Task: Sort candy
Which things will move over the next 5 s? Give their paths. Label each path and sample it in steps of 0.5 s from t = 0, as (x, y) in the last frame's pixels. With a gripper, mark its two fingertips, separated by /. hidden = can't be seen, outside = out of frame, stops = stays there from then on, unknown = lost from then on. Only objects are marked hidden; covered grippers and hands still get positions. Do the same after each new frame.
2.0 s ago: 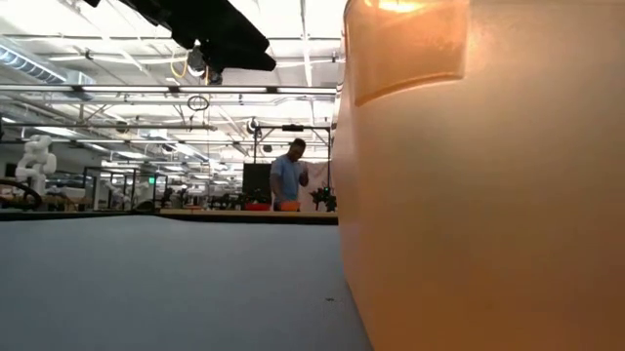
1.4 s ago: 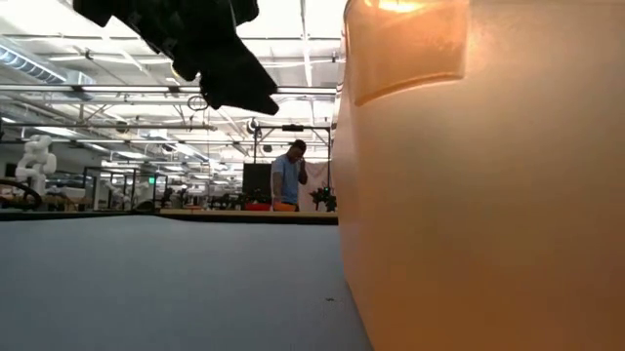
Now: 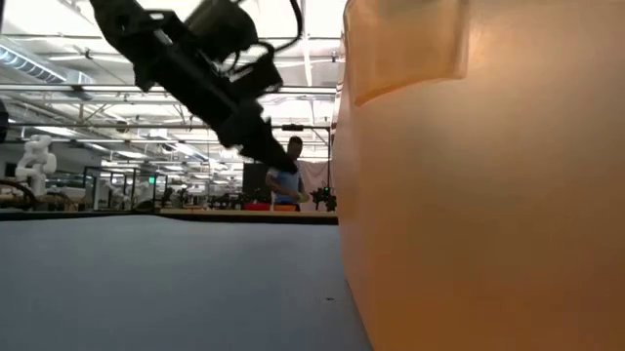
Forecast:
robot's left gripper: (292, 164)/(296, 167) (283, 180)/(278, 190) (269, 197)/(258, 205) (270, 196)/(259, 204) (276, 190)/(267, 198) (277, 189)/(268, 197) (277, 189)/(268, 197) (282, 147)/(279, 147) (294, 48)/(286, 20) outside outside
robot's right gripper: (378, 100)/(387, 103) (355, 183)/(367, 186) (356, 211)/(370, 213) (358, 220)/(372, 222) (360, 235)/(373, 236) (359, 234)/(360, 234) (332, 184)/(332, 184) (332, 62)/(332, 62) (331, 26)/(331, 26) outside outside

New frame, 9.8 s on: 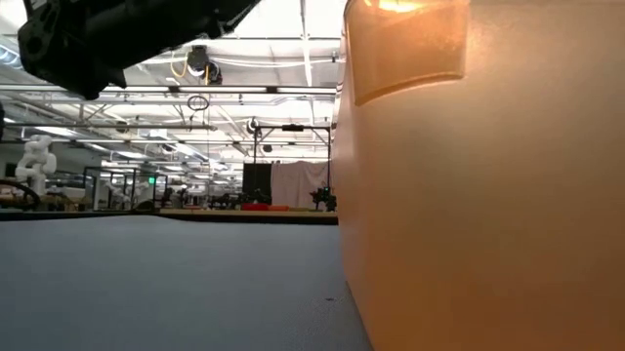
robot's left gripper: outside outside outside outside outside outside outside outside outside (284, 17)/outside (294, 15)/outside
robot's right gripper: outside outside outside outside outside outside outside outside outside (588, 34)/(588, 34) (477, 58)/(477, 59)

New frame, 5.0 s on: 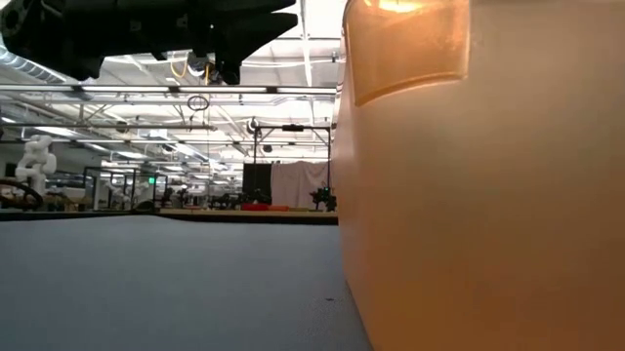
robot's left gripper: (294, 15)/outside (301, 45)/(300, 29) (307, 63)/(306, 48) (293, 6)/outside (262, 46)/(262, 46) (239, 83)/(239, 83) (209, 65)/(209, 65) (188, 66)/(188, 66) (176, 66)/(176, 66) (173, 89)/(173, 89) (162, 93)/(162, 93)
robot's right gripper: (477, 58)/(477, 59) (451, 138)/(451, 138) (452, 159)/(452, 161) (432, 45)/(426, 51) (453, 51)/(452, 51) (495, 70)/(495, 70) (514, 67)/(514, 67) (532, 70)/(532, 70) (533, 76)/(533, 76) (535, 91)/(535, 91) (535, 70)/(535, 70)

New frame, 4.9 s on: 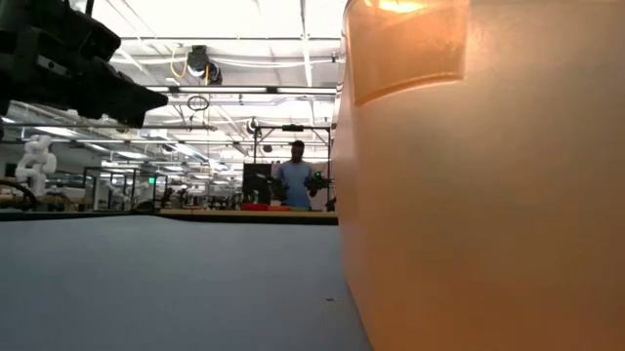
robot's left gripper: (164, 100)/(164, 100) (159, 76)/(159, 76) (160, 76)/(160, 76) (158, 87)/(158, 87) (152, 76)/(152, 76) (154, 84)/(154, 84) (159, 90)/(159, 90) stops
robot's right gripper: (537, 70)/(537, 70) (512, 83)/(512, 83) (505, 91)/(505, 91) (501, 94)/(501, 94) (491, 101)/(491, 101) stops

